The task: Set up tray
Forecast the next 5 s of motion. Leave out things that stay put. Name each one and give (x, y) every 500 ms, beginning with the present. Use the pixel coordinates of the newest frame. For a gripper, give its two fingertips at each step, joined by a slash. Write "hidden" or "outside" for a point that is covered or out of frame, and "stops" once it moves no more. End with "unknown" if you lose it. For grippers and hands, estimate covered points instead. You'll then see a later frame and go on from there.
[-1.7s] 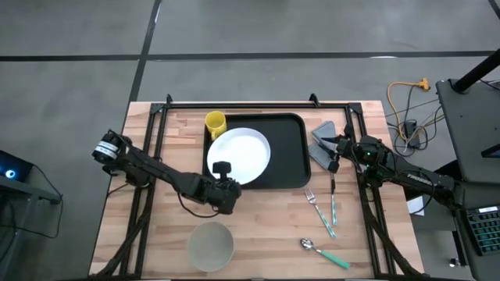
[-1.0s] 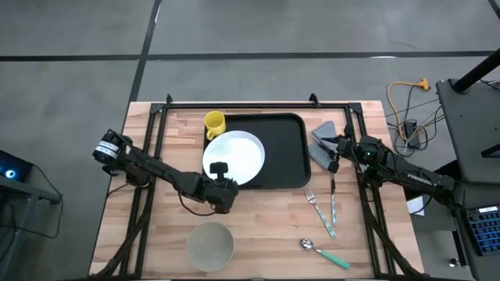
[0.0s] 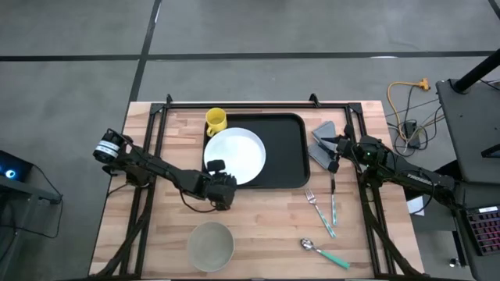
gray bowl: (210, 247) (210, 247) (210, 247) (210, 247) (210, 247) (210, 247) (210, 247) (210, 247) (216, 246) (219, 239) (224, 214)
robot's left gripper: (234, 179)/(234, 184) (239, 187)/(240, 193) (244, 201)/(244, 208) (241, 219)/(240, 226) (237, 228)/(236, 235) (226, 226)/(225, 233) (221, 222)/(221, 228) (218, 220)/(218, 226) (220, 221)/(220, 221) (226, 215)/(226, 215) (231, 194)/(231, 194)

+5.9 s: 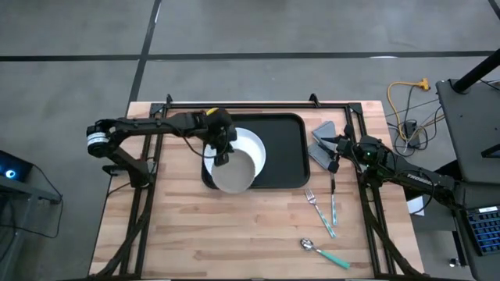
gray bowl: (233, 170) (233, 163) (234, 159) (234, 157) stops
robot's left gripper: (234, 149)/(234, 149) (232, 139)/(232, 139) (232, 138)/(232, 138) (231, 137)/(231, 138) (231, 134)/(231, 135) (230, 132)/(231, 135) (232, 129)/(233, 133) (234, 132)/(235, 135) (234, 133)/(236, 136) (245, 157)/(246, 161) (247, 167)/(247, 171)

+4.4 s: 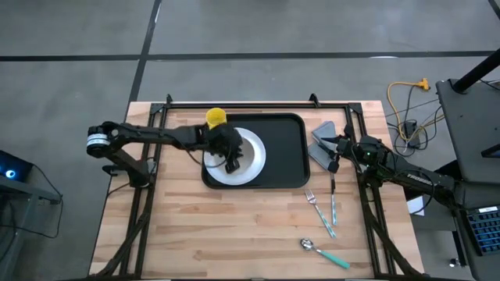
robot's left gripper: (243, 150)/(244, 154) (246, 167)/(246, 171) (247, 173)/(247, 177) (225, 168)/(225, 172) (209, 162)/(208, 167) (201, 159)/(200, 164) (193, 158)/(193, 163) (180, 158)/(179, 163) (185, 161)/(184, 166) (191, 165)/(191, 170) (196, 170)/(195, 174)

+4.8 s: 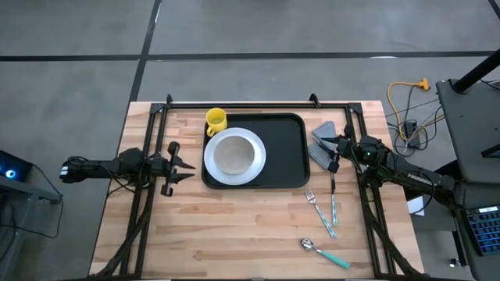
robot's right gripper: (319, 145)/(321, 139) (319, 145)/(321, 139) (319, 145)/(321, 139) (319, 145)/(321, 139) (319, 145)/(321, 139) (319, 145)/(321, 139) (319, 145)/(321, 139) (317, 146)/(319, 140) (319, 144)/(319, 140) (323, 142)/(322, 138) (333, 145)/(333, 141)

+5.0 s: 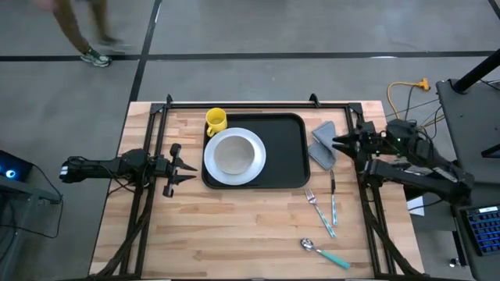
gray cloth napkin: (323, 145) (323, 145) (323, 145) (323, 145) (323, 145) (323, 145) (323, 145) (323, 146) (323, 146) (322, 142) (320, 135)
robot's right gripper: (333, 145)/(333, 141) (332, 152)/(334, 148) (333, 144)/(337, 140) (333, 141)/(337, 138) (330, 141)/(334, 137) (321, 140)/(324, 136) (312, 143)/(319, 134) (312, 141)/(317, 133) (315, 137)/(321, 130) (319, 135)/(322, 130) (319, 129)/(319, 129)

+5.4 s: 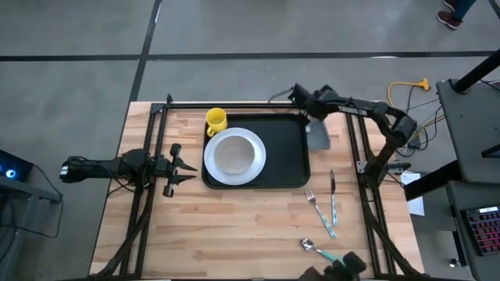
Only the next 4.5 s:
gray cloth napkin: (318, 130) (308, 130) (298, 130) (294, 142) (292, 151) stops
robot's right gripper: (314, 104)/(314, 104) (280, 107)/(280, 107) (276, 131)/(276, 131) (278, 155)/(278, 155) (279, 162)/(279, 161) (277, 170)/(277, 166) (282, 172)/(282, 166) (282, 163)/(283, 156) (290, 155)/(297, 148) (288, 156)/(293, 149)

